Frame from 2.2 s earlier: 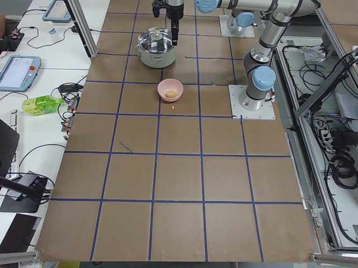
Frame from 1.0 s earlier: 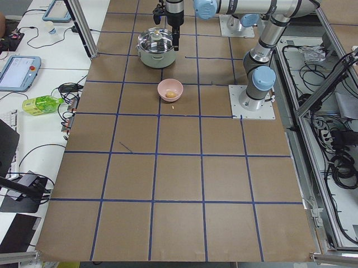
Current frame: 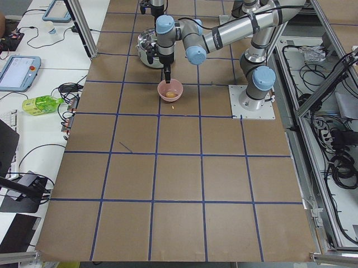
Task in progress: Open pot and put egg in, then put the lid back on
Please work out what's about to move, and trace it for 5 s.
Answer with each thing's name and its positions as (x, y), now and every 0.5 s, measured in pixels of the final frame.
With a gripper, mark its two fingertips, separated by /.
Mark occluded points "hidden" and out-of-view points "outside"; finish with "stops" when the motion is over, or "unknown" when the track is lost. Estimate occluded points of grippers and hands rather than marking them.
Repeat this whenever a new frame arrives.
glass pot lid: (156, 40) (156, 40) (156, 40) (156, 37) (155, 33) (155, 29) (157, 22) (161, 12) (166, 2) stops
left gripper: (157, 30)/(157, 25) (157, 34)/(157, 29) (157, 38)/(157, 33) (156, 37)/(157, 33) (156, 33)/(156, 29) (155, 28)/(155, 25) outside outside outside outside outside
right gripper: (168, 83)/(167, 79) (170, 88)/(169, 83) (171, 93)/(171, 88) (172, 96)/(172, 91) (173, 96)/(172, 91) (173, 96)/(172, 91) (174, 96)/(172, 91) (174, 97)/(172, 92) (174, 97)/(172, 92) (173, 97)/(171, 92) (171, 96)/(170, 91)

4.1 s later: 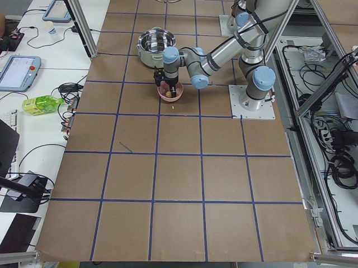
brown egg: (171, 95) (169, 94) (167, 92) (163, 88) (155, 76) (154, 63) (153, 51) hidden hidden hidden hidden
right gripper: (174, 97)/(172, 92) (172, 96)/(171, 91) (170, 96)/(169, 91) (167, 92)/(166, 87) (159, 80)/(159, 75) (158, 67)/(157, 62) (156, 54)/(156, 50) (157, 51)/(156, 47) (158, 53)/(157, 48) (154, 47)/(154, 42) (159, 46)/(159, 41)

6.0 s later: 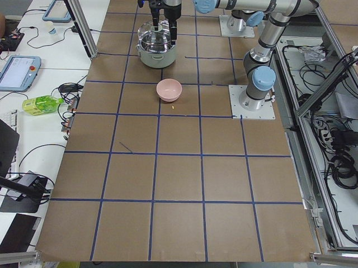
glass pot lid: (156, 32) (155, 35) (155, 37) (155, 38) stops
left gripper: (156, 31)/(156, 27) (155, 34)/(155, 30) (155, 36)/(155, 33) (156, 37)/(156, 33) (156, 38)/(156, 34) (157, 38)/(157, 34) (157, 39)/(157, 35) (157, 39)/(157, 35) (157, 39)/(157, 34) (157, 37)/(157, 32) outside

